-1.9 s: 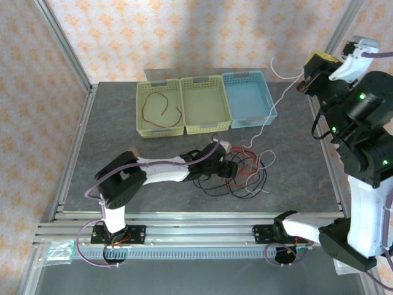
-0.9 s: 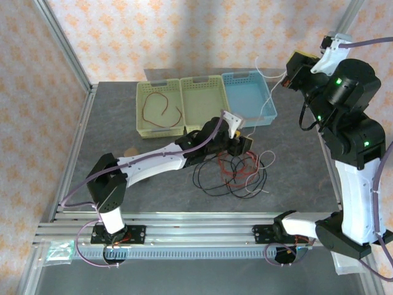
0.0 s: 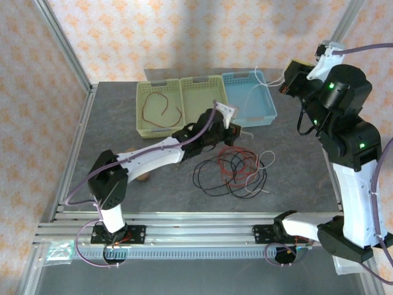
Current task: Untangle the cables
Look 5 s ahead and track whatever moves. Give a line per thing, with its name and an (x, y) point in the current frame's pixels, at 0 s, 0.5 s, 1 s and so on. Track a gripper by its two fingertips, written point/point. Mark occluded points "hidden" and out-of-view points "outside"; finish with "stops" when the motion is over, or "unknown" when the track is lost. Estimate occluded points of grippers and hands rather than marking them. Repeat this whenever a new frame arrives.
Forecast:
white cable: (257, 98) (232, 90) (214, 93) (204, 101) (201, 106) stops
robot's left gripper: (240, 127)/(240, 127) (209, 100)/(209, 100) (194, 90)/(194, 90) (201, 95)/(201, 95) (197, 101)/(198, 101) (193, 102)/(200, 100) (185, 93)/(193, 92) (191, 110)/(200, 110) (202, 143)/(210, 144) (184, 151)/(191, 151) (176, 150)/(183, 149)
robot's right gripper: (292, 62)/(292, 62) (267, 82)/(267, 82) (239, 88)/(239, 88) (214, 90)/(214, 90) (208, 98)/(208, 98) (208, 92)/(213, 93) (215, 89)/(220, 90) (232, 114)/(237, 115) (235, 138)/(239, 140) (215, 154)/(220, 157) (213, 155)/(218, 159)

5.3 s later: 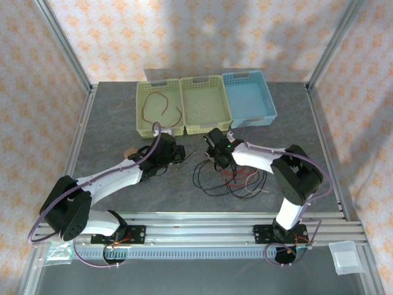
short black cable: (220, 176) (220, 176) (220, 176) (220, 175) (220, 175) (220, 175) (219, 174) (218, 169) (217, 155) (216, 138) (216, 131)
robot's left gripper: (175, 151)/(182, 150) (168, 140)/(176, 138) (165, 131)/(173, 129) (177, 135)/(186, 134) (196, 150)/(203, 152) (205, 154)/(212, 157) (208, 152)/(213, 155) (210, 153)/(210, 153) (212, 123)/(212, 123) (211, 104)/(211, 104) (208, 102)/(208, 103)
robot's right gripper: (211, 153)/(216, 157) (210, 154)/(215, 158) (211, 155)/(211, 155) (212, 135)/(212, 135) (236, 139)/(237, 140) (248, 141)/(250, 143) (248, 144)/(250, 145) (249, 144)/(251, 145) (249, 132)/(256, 137) (226, 133)/(236, 134) (201, 147)/(210, 146)

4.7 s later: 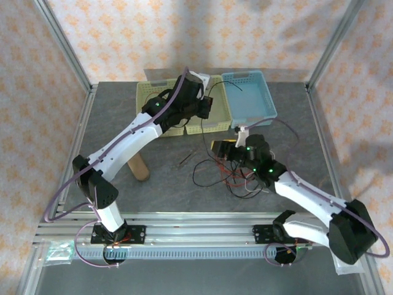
white cable: (259, 171) (259, 171) (259, 171) (248, 175) (243, 164) (241, 162) (245, 168) stops
short black cable: (216, 131) (216, 131) (216, 128) (229, 131) (231, 125) (232, 122) (236, 110) (245, 100) (247, 90) (246, 78) (245, 82)
robot's left gripper: (208, 102)/(208, 102) (208, 103)/(208, 103) (205, 101)/(207, 102) (194, 99)/(205, 100) (204, 140)/(214, 142) (222, 143)/(232, 145) (227, 159)/(236, 163) (217, 148)/(228, 150) (175, 119)/(187, 117) (172, 123)/(184, 121) (174, 124)/(185, 123)
robot's right gripper: (213, 142)/(224, 142) (199, 147)/(204, 145) (204, 140)/(204, 140) (222, 110)/(222, 110) (229, 94)/(230, 94) (228, 91)/(228, 91) (233, 80)/(233, 80) (244, 73)/(244, 73) (242, 66)/(242, 66) (240, 57)/(240, 57) (237, 52)/(237, 52)

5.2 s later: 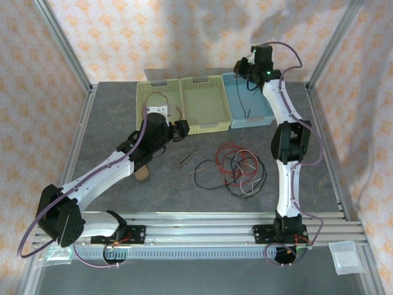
white cable: (247, 170) (247, 170) (247, 170) (247, 170) (247, 170) (247, 170) (247, 170) (247, 160) (247, 150) (246, 140) (247, 128)
robot's left gripper: (174, 124)/(186, 123) (175, 125)/(186, 123) (176, 126)/(187, 124) (206, 142)/(218, 144) (220, 159)/(229, 160) (223, 169)/(229, 169) stops
robot's right gripper: (235, 67)/(235, 67) (236, 80)/(239, 82) (236, 81)/(241, 84) (248, 102)/(254, 105) (245, 149)/(253, 153) (243, 169)/(248, 171) (241, 176)/(245, 178) (241, 175)/(242, 175) (245, 144)/(245, 144) (251, 123)/(251, 123) (256, 111)/(256, 111)

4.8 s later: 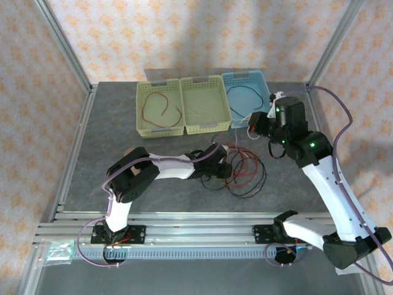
white cable: (245, 133) (250, 119) (245, 101) (239, 100) (257, 103) (265, 103) (260, 104) (258, 104) (260, 101) (265, 95) (269, 90)
long black cable: (236, 173) (238, 172) (240, 167) (241, 165) (243, 167) (244, 168) (243, 167) (243, 167) (243, 168) stops
robot's left gripper: (224, 171)/(230, 172) (224, 170)/(230, 171) (231, 146)/(238, 148) (224, 145)/(232, 147) (213, 147)/(223, 148) (209, 135)/(220, 135) (223, 118)/(233, 122) (236, 133)/(244, 139) (244, 139)/(246, 141) (244, 140)/(244, 140) (234, 146)/(240, 148)
robot's right gripper: (252, 118)/(252, 118) (265, 97)/(265, 97) (260, 89)/(260, 89) (251, 87)/(251, 87) (272, 82)/(272, 82) (275, 81)/(275, 81) (272, 83)/(272, 83) (269, 83)/(269, 83) (269, 83)/(269, 83) (271, 82)/(271, 82) (275, 80)/(275, 80)

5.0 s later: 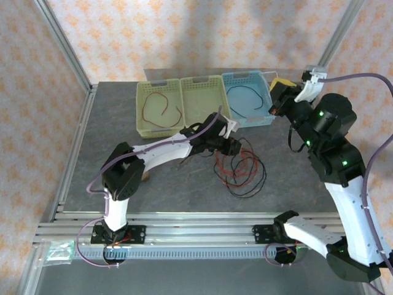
white cable: (269, 90) (246, 87) (219, 99) (211, 97) (204, 106) stops
robot's left gripper: (235, 146)/(240, 148) (189, 122)/(200, 122) (163, 122)/(175, 118) (162, 125)/(174, 121) (162, 128)/(175, 124) (190, 138)/(201, 137) (208, 156)/(217, 156) (210, 165)/(218, 164) (213, 170)/(219, 169) (216, 169)/(216, 169) (221, 139)/(221, 139)
robot's right gripper: (275, 80)/(275, 80) (249, 81)/(249, 81) (221, 94)/(221, 94) (206, 89)/(206, 89) (198, 95)/(205, 95) (215, 110)/(221, 110) (240, 138)/(245, 139) (247, 151)/(252, 152) (249, 152)/(254, 154) (249, 153)/(254, 154) (249, 144)/(254, 146)

